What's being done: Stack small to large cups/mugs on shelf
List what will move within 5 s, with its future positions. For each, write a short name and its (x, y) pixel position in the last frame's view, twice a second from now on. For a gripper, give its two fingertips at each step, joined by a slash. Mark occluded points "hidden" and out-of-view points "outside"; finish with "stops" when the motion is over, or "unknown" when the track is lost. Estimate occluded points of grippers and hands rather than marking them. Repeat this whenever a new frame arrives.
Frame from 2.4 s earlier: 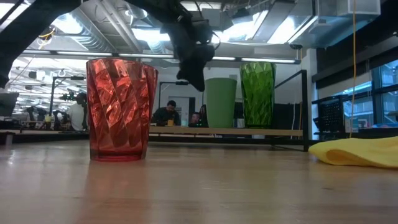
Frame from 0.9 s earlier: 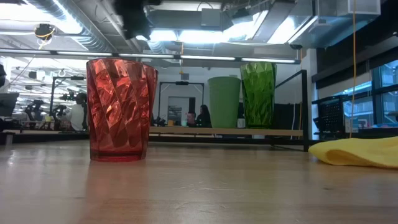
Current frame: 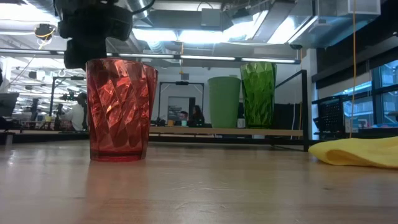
translucent red faceted cup: (121, 109) (130, 108) (131, 108) (127, 104) (144, 77) (172, 68) (184, 94) (186, 100) (186, 102) stops
robot's left gripper: (101, 83)/(104, 76) (110, 82)/(114, 73) (112, 82)/(115, 73) (118, 96)/(121, 89) (134, 80)/(134, 80) (170, 49)/(170, 49) (184, 82)/(185, 82) (184, 84)/(184, 84) (183, 91)/(183, 91) stops

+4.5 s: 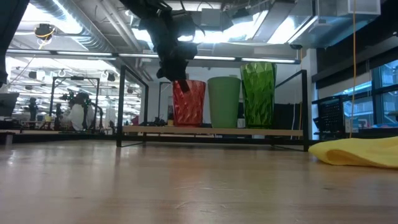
robot's left gripper: (185, 92)/(185, 91) (183, 91)/(184, 90) (187, 70)/(188, 69) (134, 39)/(134, 37) (20, 38)/(19, 33) outside outside outside outside outside outside

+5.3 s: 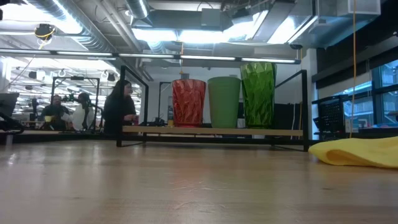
opaque coral plastic cup: hidden hidden hidden hidden (128, 47) (144, 65) (146, 85) (150, 92) (148, 102) (154, 103) (153, 102)
robot's left gripper: outside outside outside outside (99, 38)/(99, 38) (149, 56)/(149, 56) (150, 76)/(150, 76) (157, 82)/(157, 82) (156, 92)/(156, 92) stops

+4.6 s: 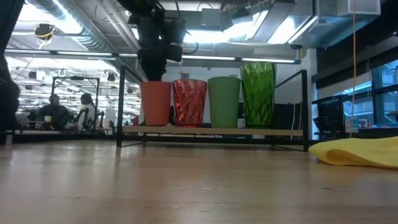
robot's left gripper: (158, 94)/(158, 94) (155, 94)/(155, 94) (155, 94)/(155, 94) (154, 93)/(154, 92) (184, 39)/(184, 37) outside outside outside outside outside (66, 20)/(62, 16)

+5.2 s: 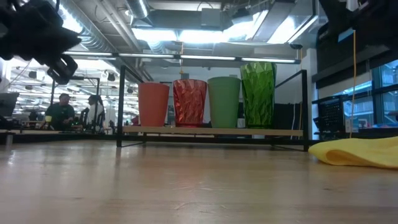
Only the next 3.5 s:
robot's left gripper: (79, 42)/(76, 38) (84, 51)/(81, 48) stops
robot's right gripper: outside (317, 53)/(304, 66) (321, 77)/(308, 87) stops

